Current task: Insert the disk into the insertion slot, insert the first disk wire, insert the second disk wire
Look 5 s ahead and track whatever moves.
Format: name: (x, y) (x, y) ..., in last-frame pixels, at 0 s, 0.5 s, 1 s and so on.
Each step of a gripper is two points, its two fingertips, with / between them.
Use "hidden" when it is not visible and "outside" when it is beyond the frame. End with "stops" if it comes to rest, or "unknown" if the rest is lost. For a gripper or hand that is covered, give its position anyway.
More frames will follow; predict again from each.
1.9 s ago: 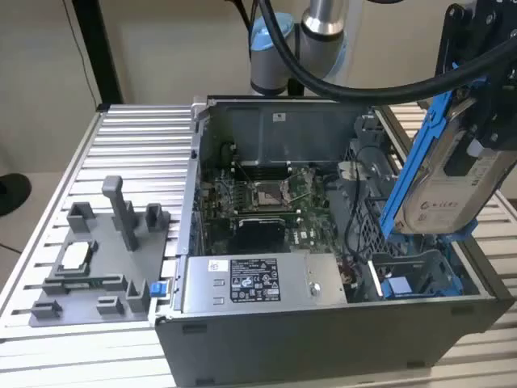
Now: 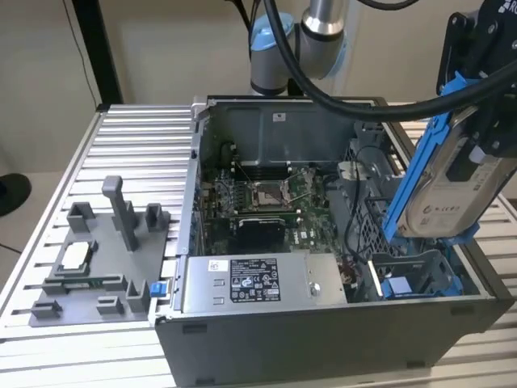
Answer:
hard disk in blue caddy: (449, 167) (446, 176) (442, 184) (439, 193) (436, 201) (433, 205) (431, 210) (427, 217) (424, 223) (421, 228) (419, 234)
gripper: (457, 179)/(452, 164) (454, 187)/(449, 172) (452, 195)/(446, 180) (449, 203)/(444, 188) (446, 210)/(441, 195) (443, 213)/(438, 198) (439, 217)/(435, 202) (435, 224)/(431, 209) (432, 230)/(428, 215) (430, 235)/(425, 220) (426, 241)/(421, 226)

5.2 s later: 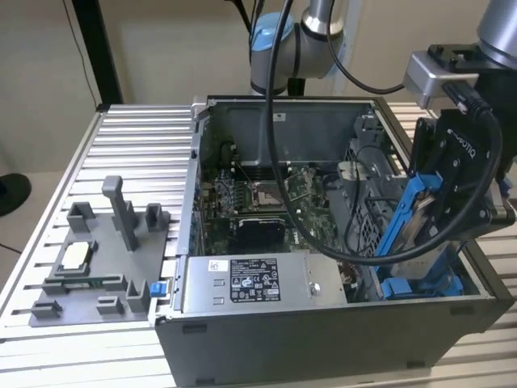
hard disk in blue caddy: (418, 237) (414, 248) (411, 260) (408, 271) (404, 282) (403, 287) stops
gripper: (425, 244)/(420, 229) (425, 247)/(417, 227) (424, 249)/(413, 226) (424, 252)/(410, 224) (423, 254)/(406, 223) (424, 254)/(405, 220) (425, 251)/(405, 217) (425, 249)/(405, 214) (426, 246)/(405, 211) (427, 243)/(408, 209) (429, 239)/(411, 208)

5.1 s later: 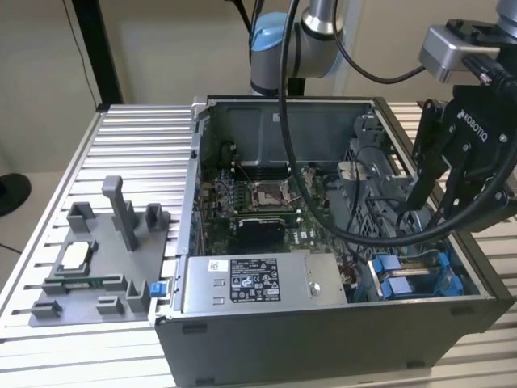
gripper: (429, 238)/(412, 208) (425, 235)/(408, 207) (422, 231)/(405, 204) (418, 226)/(404, 197) (414, 221)/(403, 190) (411, 219)/(402, 188) (409, 218)/(401, 189) (407, 217)/(401, 190) (406, 216)/(401, 191) (406, 216)/(400, 191) (404, 213)/(400, 193)

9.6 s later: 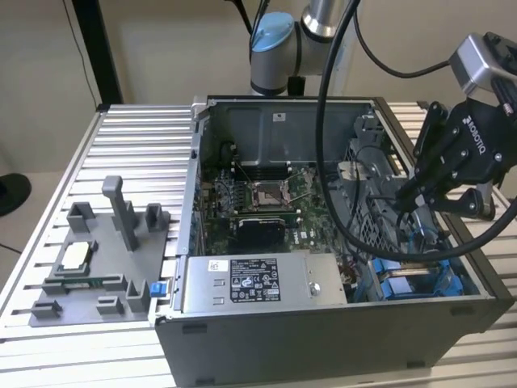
black disk wire: (389, 200) (389, 202) (390, 205) (394, 206) (400, 205) (406, 207) stops
gripper: (402, 209)/(399, 200) (401, 212)/(398, 203) (402, 218)/(399, 209) (409, 224)/(405, 215) (418, 231)/(414, 222) (428, 239)/(425, 230) (431, 247)/(428, 238) (431, 250)/(428, 241) (431, 252)/(427, 243) (430, 248)/(426, 239) (427, 245)/(423, 237)

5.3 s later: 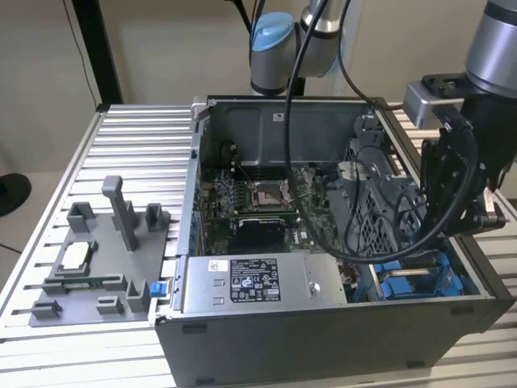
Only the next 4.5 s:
gripper: (423, 244)/(420, 236) (423, 248)/(420, 239) (423, 249)/(420, 241) (422, 249)/(419, 241) (422, 251)/(419, 242) (422, 252)/(419, 244) (422, 253)/(418, 245) stops

